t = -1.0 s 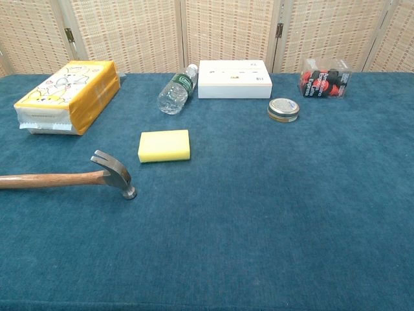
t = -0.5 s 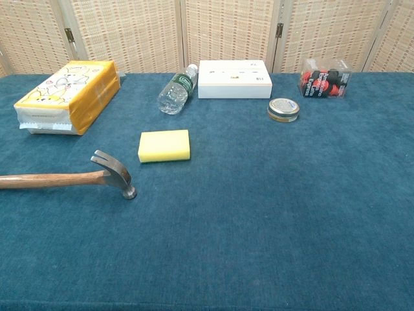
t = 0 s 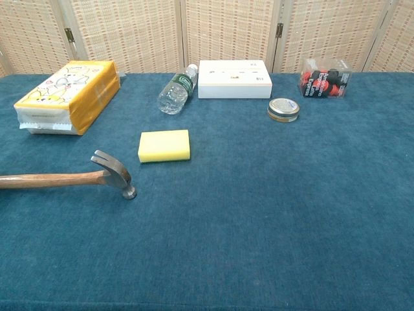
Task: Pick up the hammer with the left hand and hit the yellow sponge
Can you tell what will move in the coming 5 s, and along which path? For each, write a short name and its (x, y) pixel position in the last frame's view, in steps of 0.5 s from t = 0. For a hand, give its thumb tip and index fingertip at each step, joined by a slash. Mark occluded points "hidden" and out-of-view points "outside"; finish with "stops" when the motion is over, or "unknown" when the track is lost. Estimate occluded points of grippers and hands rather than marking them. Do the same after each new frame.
claw hammer with wooden handle: (65, 179) (65, 179) (65, 179) (65, 179) (65, 179) (65, 179) (65, 179) (65, 179) (65, 178) (70, 168) (84, 138)
left robot hand: outside (26, 179)/(63, 121) (50, 197)/(84, 147) (60, 197)/(88, 166) (64, 192)/(88, 173) (65, 191)/(85, 179) (64, 192)/(82, 183) (65, 188)/(82, 186) (65, 185)/(82, 187) (71, 175)/(84, 179) (84, 146)/(95, 151)

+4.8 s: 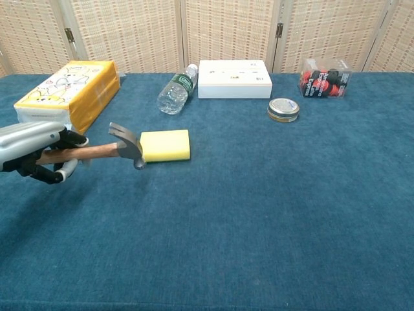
claw hammer with wooden handle: (76, 154) (96, 116) (114, 113) (112, 118) (108, 124) (105, 122) (106, 122) (98, 122) (92, 143) (90, 171) (90, 170)
left robot hand: (76, 161)/(87, 165) (96, 123)/(107, 129) (118, 119)/(127, 127) (118, 124)/(127, 132) (115, 129)/(123, 137) (111, 128)/(120, 135) (112, 127)/(121, 135) (105, 127)/(114, 136) (100, 147)/(114, 149) (101, 182)/(124, 141) (47, 138)/(71, 76)

